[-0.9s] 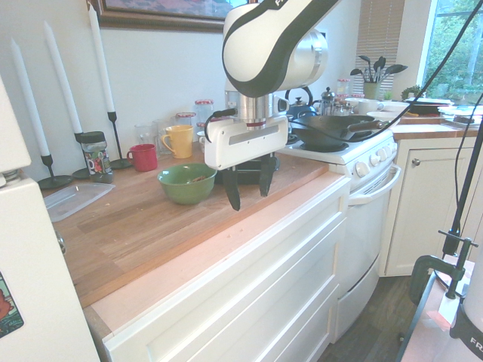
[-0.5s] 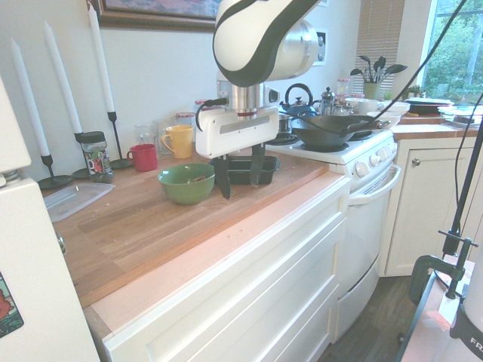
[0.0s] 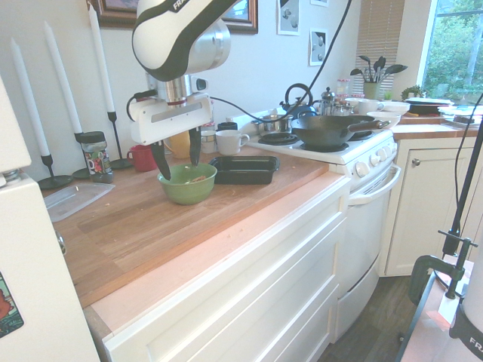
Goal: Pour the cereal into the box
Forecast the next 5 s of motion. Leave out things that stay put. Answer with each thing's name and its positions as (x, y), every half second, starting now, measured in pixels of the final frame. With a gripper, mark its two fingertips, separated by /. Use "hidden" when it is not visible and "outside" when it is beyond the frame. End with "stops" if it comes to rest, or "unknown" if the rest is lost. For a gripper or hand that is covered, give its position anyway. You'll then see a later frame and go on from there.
green bowl: (187, 183) (187, 183) (187, 183) (185, 184) (185, 183) (187, 182) (185, 177) (199, 154) (217, 146) (225, 147) (229, 146)
robot gripper: (168, 179)/(195, 165) (155, 195)/(181, 180) (152, 207)/(177, 190) (158, 207)/(175, 193) (163, 202)/(173, 192) (164, 196)/(172, 189) (161, 187)/(168, 181) (173, 158)/(181, 155) (192, 144)/(201, 143) (202, 141)/(210, 142) (210, 136)/(216, 139)

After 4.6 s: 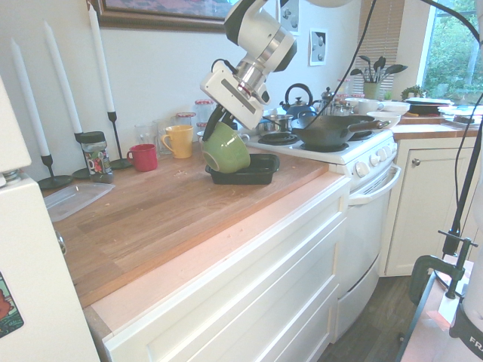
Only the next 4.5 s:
green bowl: (226, 148) (230, 146) (234, 144) (236, 142) (235, 140) (206, 137) (187, 166) (171, 180) (163, 190) (157, 194)
robot gripper: (204, 140)/(211, 142) (211, 135)/(218, 138) (218, 130)/(224, 134) (223, 124)/(229, 129) (222, 122)/(227, 127) (185, 130)/(192, 131) (162, 176)/(170, 170) (155, 202)/(161, 194) (149, 212)/(154, 203) (138, 209)/(147, 198)

